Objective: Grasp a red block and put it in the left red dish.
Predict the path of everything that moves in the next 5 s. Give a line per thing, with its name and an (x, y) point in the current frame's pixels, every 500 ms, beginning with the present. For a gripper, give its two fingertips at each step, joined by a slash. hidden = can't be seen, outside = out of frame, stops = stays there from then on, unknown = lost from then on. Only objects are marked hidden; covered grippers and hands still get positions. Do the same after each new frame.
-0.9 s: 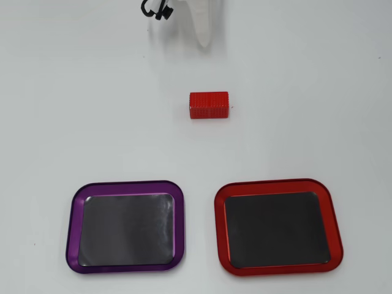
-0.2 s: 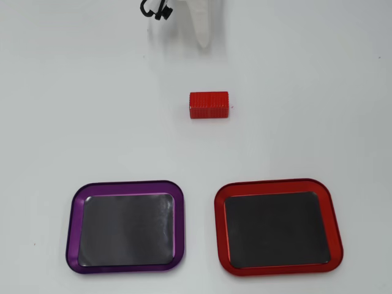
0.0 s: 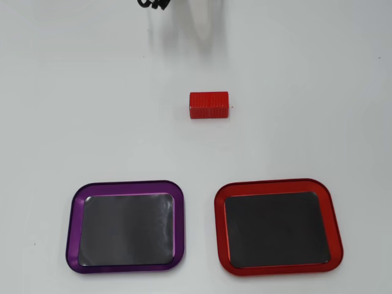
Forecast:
red block: (209, 105) (209, 105) (209, 105) (209, 105) (209, 105) (186, 95) (148, 77) stops
white robot gripper: (203, 40)/(204, 39) (204, 65)/(206, 53) (211, 92)/(211, 69) (220, 114)/(217, 84) (225, 123)/(220, 93) (223, 116)/(220, 96) (219, 102)/(218, 97) (194, 75)/(195, 64) (123, 65)/(145, 48) (144, 84)/(157, 61) (146, 88)/(160, 66)

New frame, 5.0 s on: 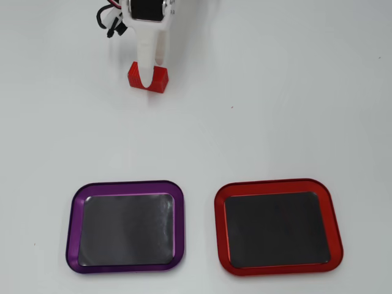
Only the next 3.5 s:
red block: (148, 77) (152, 75) (177, 61) (221, 72) (282, 134) (302, 196) (307, 226) (309, 251)
white robot gripper: (146, 87)/(160, 66) (146, 95)/(160, 70) (176, 77)/(182, 58) (225, 85)/(223, 71) (291, 149)/(283, 131) (310, 214)/(300, 191) (317, 197)/(305, 172) (322, 177)/(309, 151)

